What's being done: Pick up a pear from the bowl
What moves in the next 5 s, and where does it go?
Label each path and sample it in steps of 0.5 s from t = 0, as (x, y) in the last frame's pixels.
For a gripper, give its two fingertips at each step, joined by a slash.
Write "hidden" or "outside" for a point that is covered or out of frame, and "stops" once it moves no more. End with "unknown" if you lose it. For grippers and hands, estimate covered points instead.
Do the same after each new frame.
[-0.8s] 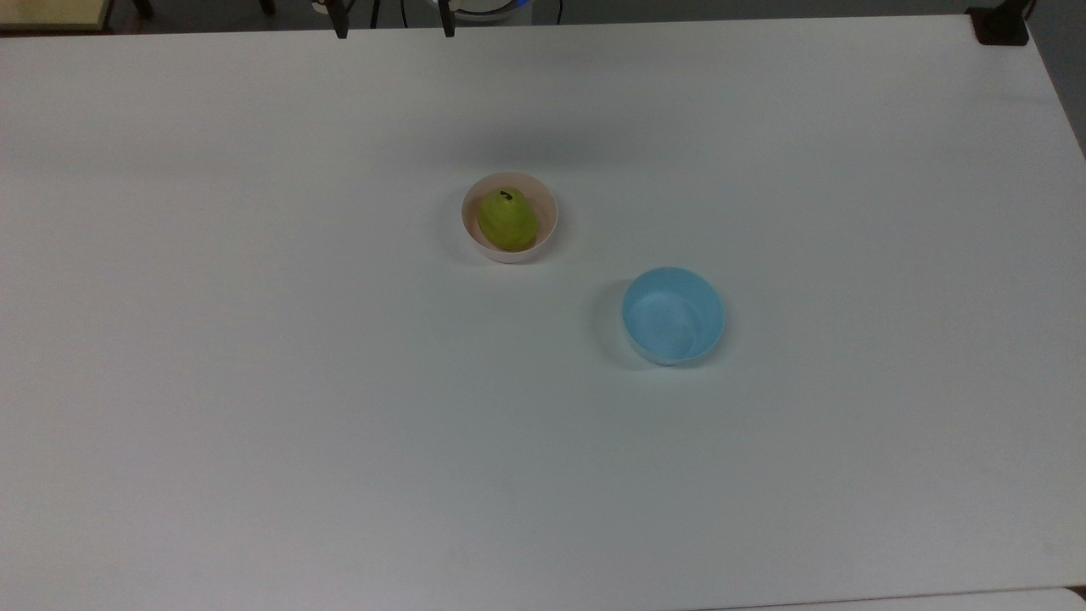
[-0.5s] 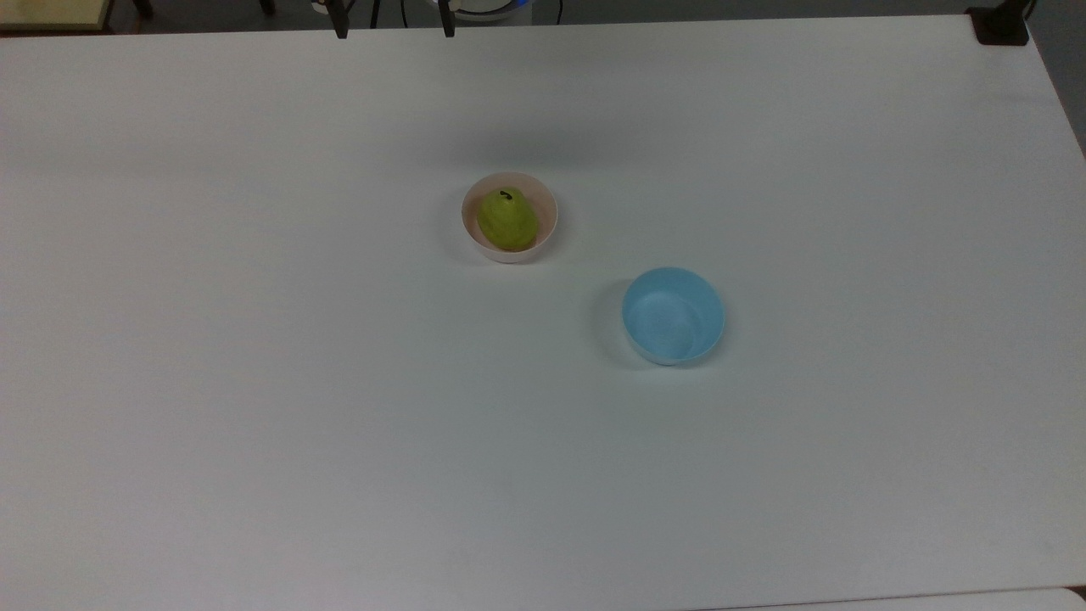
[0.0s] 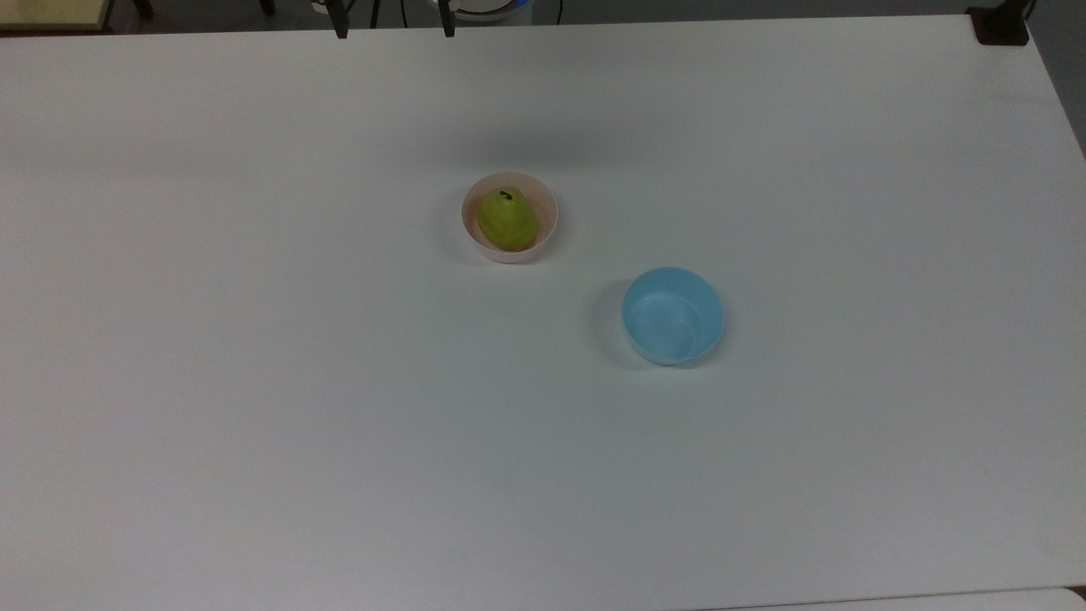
green pear: (507, 221) (507, 221) (507, 221) (507, 221) (506, 222) (499, 183) (487, 143) (410, 109) (249, 117) (158, 203) (174, 239)
black two-finger gripper: (343, 37)/(450, 36) (363, 68)/(461, 37) (444, 167)/(527, 145) (463, 213)/(538, 189) (481, 227)/(528, 210) (473, 190)/(525, 174) (457, 152)/(516, 137) (378, 117)/(443, 104) (213, 125)/(281, 112) (125, 208)/(185, 201) (141, 238)/(196, 233)

